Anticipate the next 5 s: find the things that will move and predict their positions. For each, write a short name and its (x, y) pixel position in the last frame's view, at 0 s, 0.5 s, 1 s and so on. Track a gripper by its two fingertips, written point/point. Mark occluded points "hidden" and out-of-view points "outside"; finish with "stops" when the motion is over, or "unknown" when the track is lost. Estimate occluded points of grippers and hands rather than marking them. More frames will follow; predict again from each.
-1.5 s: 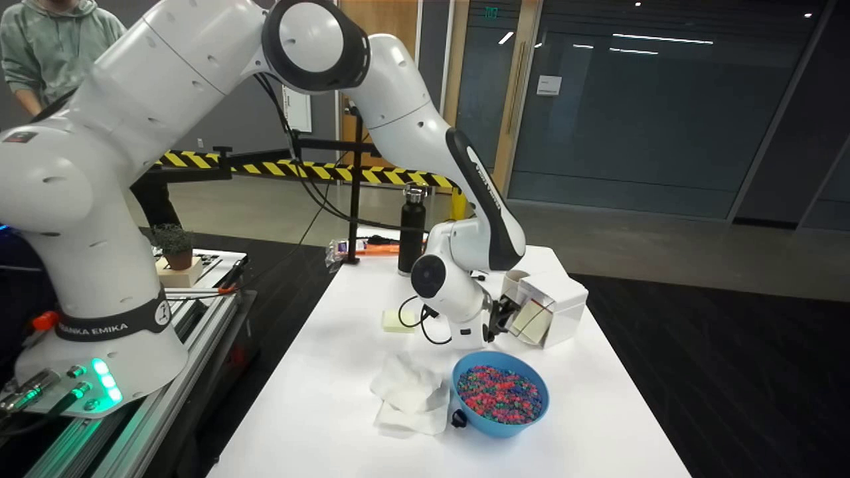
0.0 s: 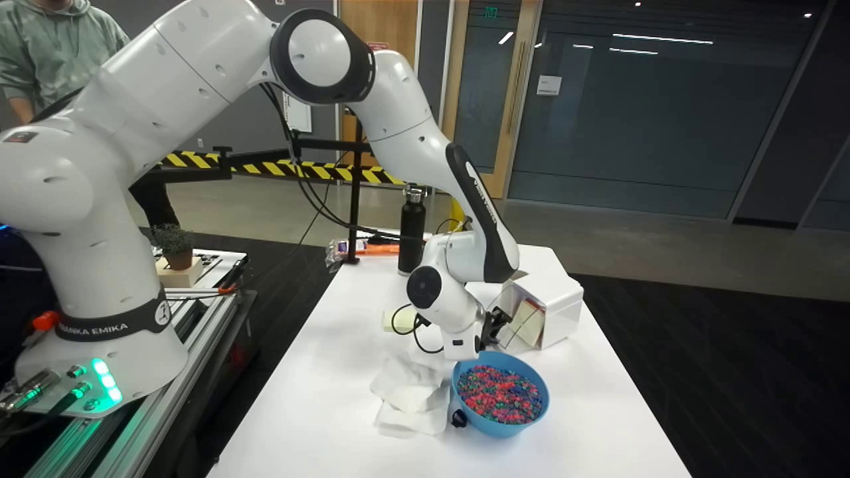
gripper: (494, 341)/(494, 341) (498, 338)/(498, 338) (502, 333)/(502, 333) (502, 333)/(502, 333) (501, 334)/(503, 332) (495, 341)/(509, 324) (483, 348)/(506, 319) (484, 334)/(507, 302) (520, 337)/(545, 295) (531, 320)/(555, 274) (531, 323)/(555, 277)

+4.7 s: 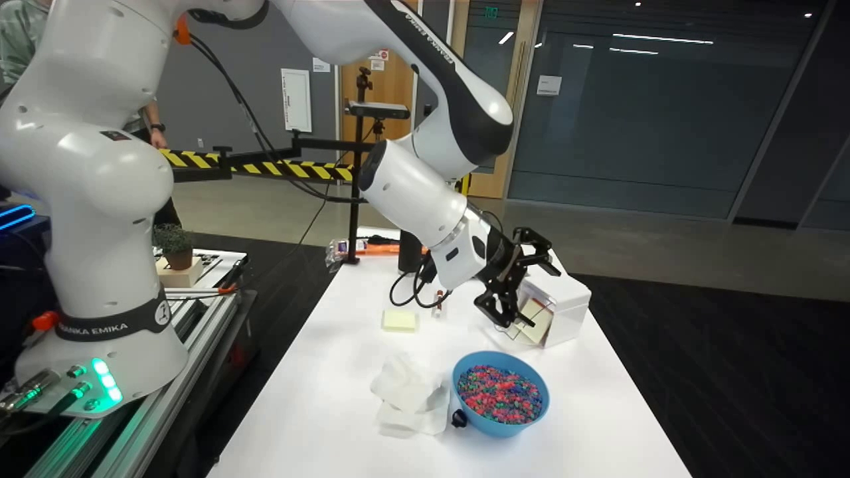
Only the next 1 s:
gripper: (530, 322)/(554, 276) (531, 323)/(555, 277) (542, 305)/(565, 259)

